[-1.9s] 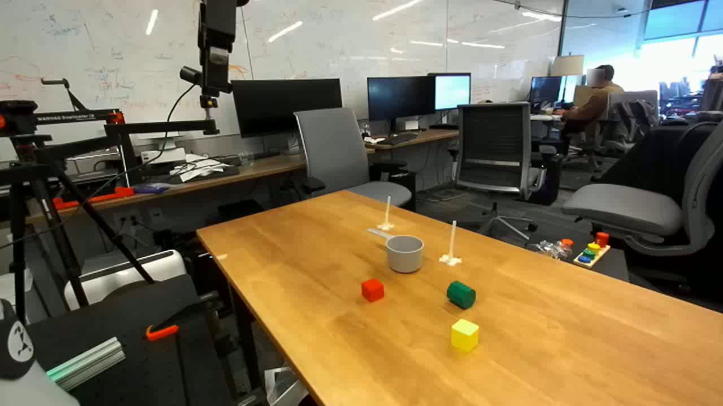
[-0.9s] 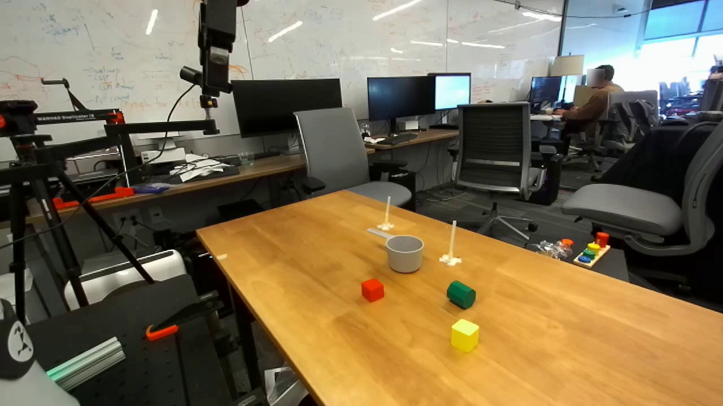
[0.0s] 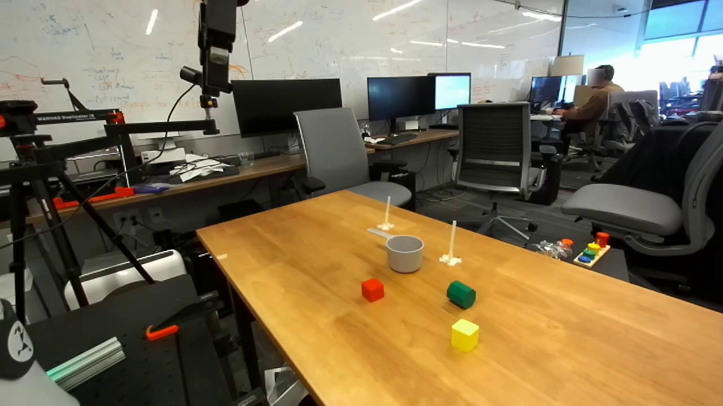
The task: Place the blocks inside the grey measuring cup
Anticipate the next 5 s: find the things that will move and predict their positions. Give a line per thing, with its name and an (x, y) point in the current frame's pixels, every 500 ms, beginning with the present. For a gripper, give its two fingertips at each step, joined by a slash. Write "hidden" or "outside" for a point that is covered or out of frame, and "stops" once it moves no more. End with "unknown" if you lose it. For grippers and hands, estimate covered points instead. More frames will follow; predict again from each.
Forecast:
gripper: (219, 86)/(212, 96) (219, 86)/(212, 96) (224, 86)/(217, 96) (296, 87)/(277, 101) (396, 112)/(362, 128) (394, 113)/(360, 128) (410, 135)/(377, 146) (451, 180)/(418, 181) (481, 222)/(451, 218) (505, 241)/(474, 237) (495, 268)/(468, 261)

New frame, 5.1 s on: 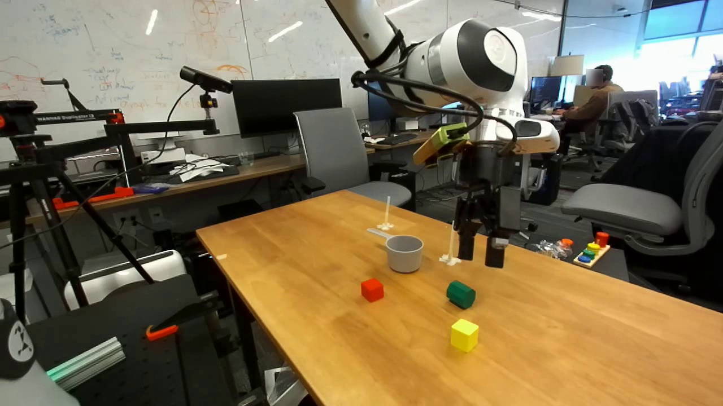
gripper: (495, 269)/(467, 262) (490, 286)/(461, 277) (474, 300)/(444, 282) (519, 313)/(482, 293) (519, 315)/(484, 295) (517, 316)/(482, 299) (488, 324)/(457, 308) (507, 338)/(473, 322) (521, 342)/(484, 325) (506, 335)/(471, 320) (486, 329)/(454, 320)

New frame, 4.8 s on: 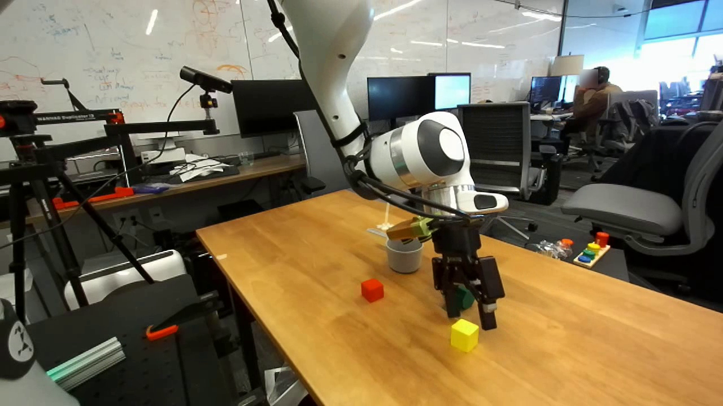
gripper: (489, 329)/(456, 319) (490, 336)/(465, 328) (496, 345)/(491, 343) (506, 350)/(493, 345) (506, 350)/(493, 345) (506, 350)/(493, 345) (501, 331)/(468, 318) (481, 309)/(443, 286) (506, 353)/(464, 322) (520, 377)/(476, 342) (500, 362)/(460, 331)

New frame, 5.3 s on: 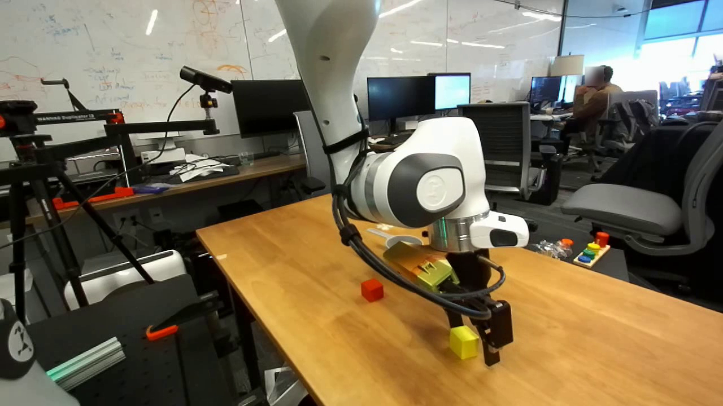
yellow cube block: (464, 342) (465, 342) (463, 337) (459, 330) (459, 330) (459, 330) (459, 330) (469, 333) (492, 335) (501, 336) (507, 338)
gripper: (491, 362)/(457, 335) (483, 359)/(469, 346) (483, 359)/(470, 346) (477, 318)/(465, 308) (473, 282)/(458, 273) (485, 310)/(453, 289) (481, 340)/(440, 320) (510, 341)/(454, 334) (502, 329)/(478, 329) (491, 329)/(490, 329) (506, 333)/(472, 333)

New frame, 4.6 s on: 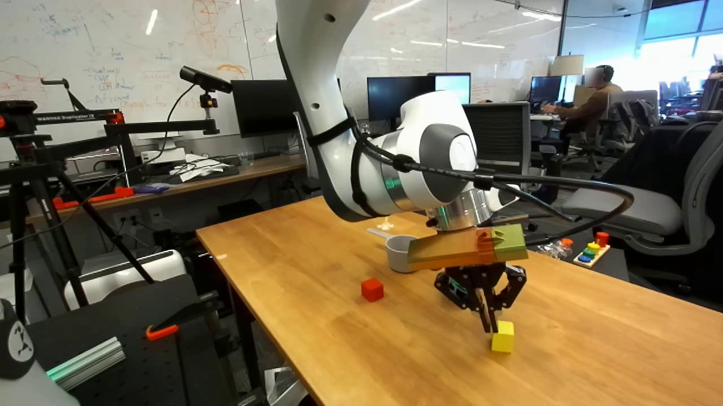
yellow cube block: (503, 336) (509, 339) (511, 339) (511, 339) (511, 339) (511, 339) (511, 339) (512, 340) (513, 342) (509, 331) (496, 299)
gripper: (493, 330)/(489, 330) (509, 331)/(469, 332) (529, 309)/(470, 312) (536, 306)/(477, 304) (542, 323)/(483, 314) (543, 338)/(483, 327) (539, 344)/(479, 332) (529, 347)/(490, 338) (527, 348)/(506, 343) (526, 347)/(504, 342) (511, 303)/(492, 300)

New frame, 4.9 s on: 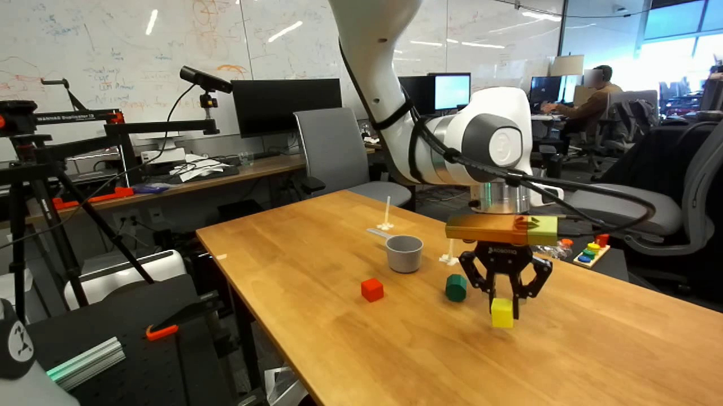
yellow cube block: (502, 312) (480, 262) (456, 230) (431, 228) (426, 235) (426, 245) (428, 249) hidden (413, 255) stops
gripper: (516, 320)/(496, 316) (496, 258)/(479, 257) (467, 228)/(452, 228) (438, 230)/(426, 229) (438, 236)/(426, 235) (439, 252)/(427, 250) (443, 254)/(429, 252) (452, 251)/(421, 245) (458, 248)/(425, 242) (465, 246)/(431, 239) (468, 221)/(434, 216)

